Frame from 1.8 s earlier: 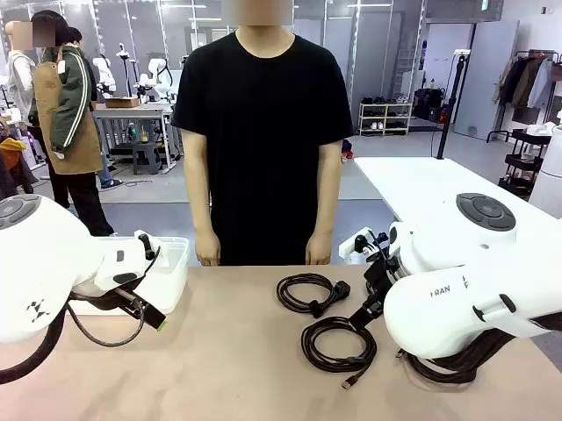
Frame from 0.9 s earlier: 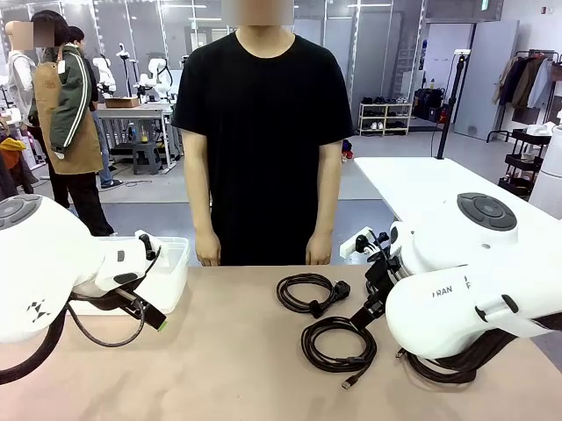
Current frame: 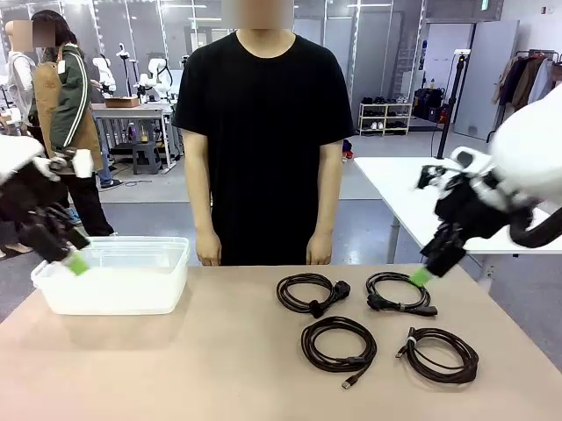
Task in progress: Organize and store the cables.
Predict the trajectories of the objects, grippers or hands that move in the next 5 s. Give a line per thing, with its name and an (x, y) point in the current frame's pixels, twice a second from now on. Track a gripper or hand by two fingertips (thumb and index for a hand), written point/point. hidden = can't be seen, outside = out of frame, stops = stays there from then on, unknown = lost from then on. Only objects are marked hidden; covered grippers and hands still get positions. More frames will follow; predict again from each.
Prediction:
coiled black power cord: (311, 294) (311, 294) (311, 294) (309, 290) (298, 268) (287, 247) (308, 219) (338, 188) (366, 185) (391, 181) (407, 172)
hand on the left: (220, 261)/(215, 268) (220, 261)/(216, 267) (223, 259)/(218, 266) (225, 257)/(221, 264) (227, 253)/(226, 261) (230, 250)/(231, 258) (284, 221)/(285, 230) (351, 186)/(350, 195) (394, 171)/(393, 182) (457, 213)/(455, 221) outside
hand on the right: (307, 261)/(313, 268) (308, 261)/(313, 268) (316, 265)/(328, 274) (319, 265)/(336, 276) (309, 250)/(324, 260) (299, 235)/(311, 245) (319, 208)/(329, 218) (347, 179)/(355, 188) (371, 156)/(378, 167) outside (390, 161)/(405, 159)
robot's left gripper: (79, 270)/(83, 246) (3, 273)/(10, 251) outside stops
robot's right gripper: (430, 257)/(422, 281) (514, 275)/(516, 302) outside outside outside outside outside outside outside (454, 275)/(450, 299) (413, 287)/(411, 312)

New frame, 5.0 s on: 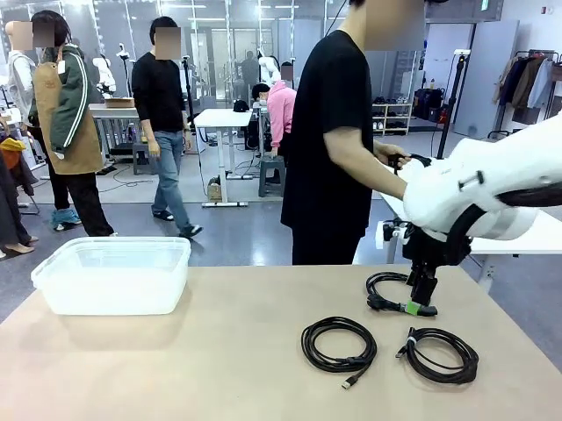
coiled black power cord: (407, 172) (392, 182) (340, 191) (281, 199) (269, 202) (284, 201) (297, 200) (304, 196) (305, 193) hidden hidden
coiled black power cord: (400, 294) (400, 294) (400, 294) (400, 294) (400, 294) (399, 293) (399, 291) (394, 284) (366, 274) (313, 279) (281, 301)
small gray cable tie: hidden hidden hidden (258, 182) (263, 189) (278, 191) (296, 185) (305, 179) (306, 174) hidden hidden
hand on the left: outside (384, 164)/(383, 173) (336, 173)/(334, 182) (279, 179)/(277, 187) (260, 187)/(259, 196) (274, 188)/(272, 197) (294, 181)/(289, 191) (304, 173)/(300, 181) (306, 168)/(305, 176) outside outside
hand on the right: (390, 161)/(405, 159) (382, 161)/(392, 164) (333, 170)/(341, 178) (279, 177)/(286, 188) (267, 176)/(273, 189) (283, 176)/(286, 188) (300, 179)/(301, 186) (310, 174)/(309, 181) (311, 172)/(310, 179) outside outside
robot's right gripper: (413, 287)/(411, 312) (407, 288)/(405, 311) (411, 294)/(411, 317) (412, 299)/(411, 322) (411, 296)/(411, 318) (402, 307)/(403, 315) (403, 306)/(403, 309) (399, 297)/(400, 302) (372, 275)/(372, 280) (311, 280)/(310, 285) (277, 316)/(276, 322)

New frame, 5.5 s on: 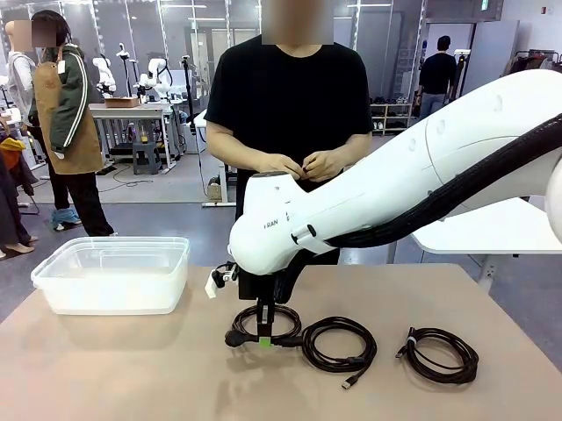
coiled black power cord: (304, 182) (306, 183) hidden (306, 184) (309, 191) (316, 196) (325, 193) (331, 196) (340, 207) (350, 212) (365, 230)
small gray cable tie: (302, 173) (307, 175) hidden (307, 172) (303, 184) (303, 196) (312, 193) (318, 199) (322, 208) (332, 215) (346, 234)
hand on the left: (301, 170)/(299, 178) (308, 178)/(305, 186) (296, 168)/(292, 184) (302, 174)/(297, 182) (304, 184)/(299, 192) (308, 191)/(304, 203) (316, 188)/(311, 198) (323, 194)/(315, 203) (328, 202)/(317, 211) (336, 209)/(327, 218) (324, 220)/(321, 230)
hand on the right: (305, 162)/(304, 169) (309, 164)/(310, 173) (312, 160)/(313, 171) (310, 171)/(311, 178) (316, 184)/(321, 189) (328, 191)/(332, 198) (337, 187)/(338, 195) (343, 191)/(345, 202) (346, 203)/(353, 210) (357, 205)/(364, 210) (373, 219)/(381, 224)
robot's left gripper: outside outside outside (66, 287)/(68, 262) (144, 303)/(142, 272) (213, 322)/(210, 285) (243, 343)/(244, 303) (253, 364)/(258, 324) (264, 367)/(266, 329) (262, 373)/(265, 338) (264, 371)/(265, 337)
robot's right gripper: (264, 340)/(263, 346) (263, 331)/(258, 354) (283, 311)/(275, 336) (346, 299)/(340, 325) (428, 305)/(427, 334) (503, 306)/(507, 336) (541, 327)/(550, 362) (534, 325)/(545, 361) stops

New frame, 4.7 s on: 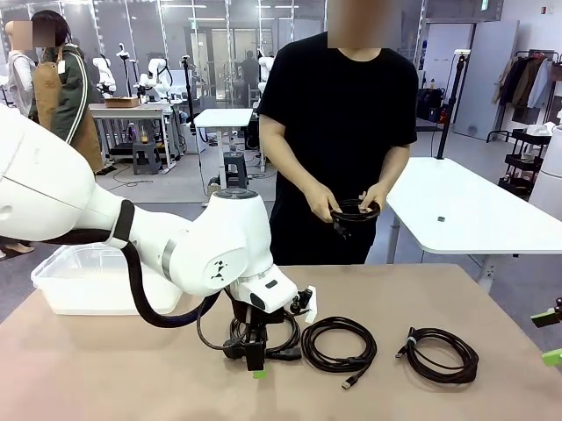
coiled black power cord: (355, 214) (372, 240) (397, 293) (397, 295) (397, 296) (396, 296) (398, 296) stops
coiled black power cord: (263, 333) (263, 333) (263, 333) (263, 336) (270, 325) (280, 305) (235, 250) (170, 237) (129, 242) (126, 244) (108, 244)
small gray cable tie: (336, 218) (353, 245) (370, 292) (371, 293) (371, 293) (370, 292) (369, 293) (371, 297) stops
hand on the left: (340, 211)/(331, 221) (313, 226)/(314, 236) (274, 218)/(270, 228) (273, 218)/(269, 228) (273, 219)/(269, 229) (273, 221)/(269, 231) (270, 232)/(264, 237) (276, 232)/(270, 239) (284, 251)/(280, 259) (274, 263)/(268, 272) (280, 266)/(275, 275)
hand on the right: (361, 206)/(368, 210) (381, 228)/(389, 232) (406, 287)/(428, 294) (379, 286)/(394, 298) (368, 282)/(378, 299) (367, 278)/(373, 296) (373, 281)/(374, 296) (379, 278)/(386, 289) (356, 236)/(356, 244) (356, 229)/(356, 237) (354, 231)/(357, 240)
robot's left gripper: (261, 373)/(264, 339) (264, 367)/(265, 334) (266, 363)/(265, 340) (263, 361)/(263, 351) (265, 358)/(265, 352) (280, 320)/(280, 314) (233, 258)/(234, 253) (154, 242)/(158, 237) (113, 247)/(118, 242) (113, 249)/(118, 244) (94, 248)/(99, 244)

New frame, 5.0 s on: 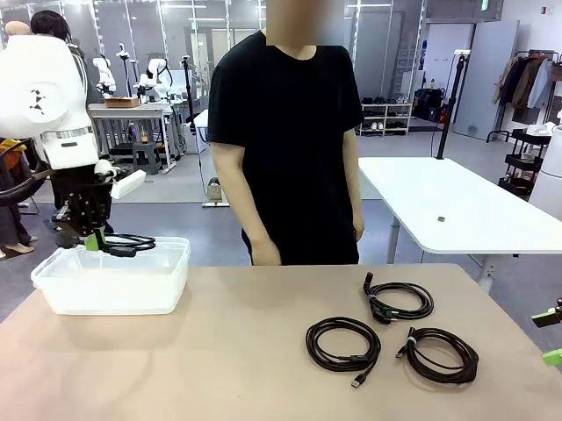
coiled black power cord: (108, 244) (106, 253) (113, 258) (116, 288) stops
coiled black USB cable: (343, 348) (343, 348) (343, 348) (333, 327) (312, 287) (348, 198) (372, 182) (366, 178) (361, 175) (327, 174) (274, 176)
small gray cable tie: (441, 218) (441, 218) (441, 218) (441, 218) (441, 218) (441, 218) (441, 218) (406, 208) (371, 198) hidden hidden
hand on the left: (280, 266)/(275, 275) (318, 276)/(334, 281) (326, 362)/(348, 376) (324, 347)/(335, 353) (281, 296)/(290, 303) (364, 201)/(360, 210) (411, 179)/(407, 186) (388, 183)/(385, 189) (366, 186)/(364, 193) (324, 183)/(322, 190) (270, 176)/(267, 184)
hand on the right: (354, 231)/(357, 240) (348, 227)/(350, 235) outside outside (347, 222)/(349, 231) (376, 193)/(377, 210) outside outside (369, 168)/(370, 176) (338, 170)/(338, 178) (286, 172)/(284, 180)
robot's left gripper: (94, 248)/(99, 244) (93, 255)/(98, 251) (102, 259)/(107, 255) (96, 257)/(115, 246) (92, 256)/(113, 243) (94, 256)/(114, 243) (94, 257)/(114, 243) (94, 255)/(114, 242) (75, 237)/(89, 223) (23, 273)/(33, 254) (10, 316)/(22, 287)

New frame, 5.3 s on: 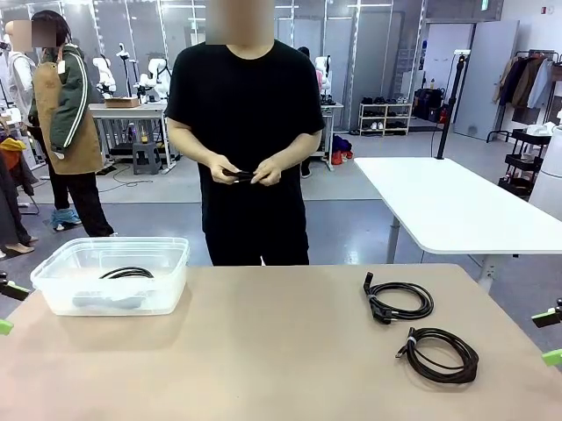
coiled black power cord: (400, 300) (400, 300) (400, 300) (400, 300) (400, 300) (400, 300) (400, 300) (400, 300) (400, 300) (395, 293) (392, 288)
coiled black USB cable: (242, 176) (248, 178) (268, 165) (280, 168) (275, 168) (262, 166) (255, 165) stops
small gray cable tie: hidden hidden hidden (283, 170) (274, 169) (261, 168) (254, 167) (252, 164) (249, 160) (250, 158) (252, 156)
hand on the left: (238, 171)/(234, 180) (245, 175)/(240, 184) (265, 162)/(257, 169) (280, 164)/(275, 171) (276, 164)/(272, 171) (263, 163)/(259, 170) (256, 162)/(251, 169) (254, 160)/(250, 167) (242, 159)/(248, 157) (245, 158)/(252, 155) (247, 157)/(255, 153)
hand on the right: (255, 173)/(252, 182) (261, 175)/(256, 182) (280, 164)/(274, 170) (289, 168)/(284, 173) (281, 167)/(277, 172) (266, 163)/(263, 170) (258, 161)/(255, 168) (258, 159)/(255, 167) (262, 159)/(259, 167) stops
robot's right gripper: (536, 326)/(547, 361) (537, 326)/(547, 361) (537, 326)/(547, 361) (474, 289)/(473, 316) (405, 269)/(385, 283) (399, 275)/(371, 283) (393, 292)/(364, 298) (388, 294)/(359, 300) (376, 301)/(367, 303) (373, 300)/(367, 301) (369, 293)/(363, 294)

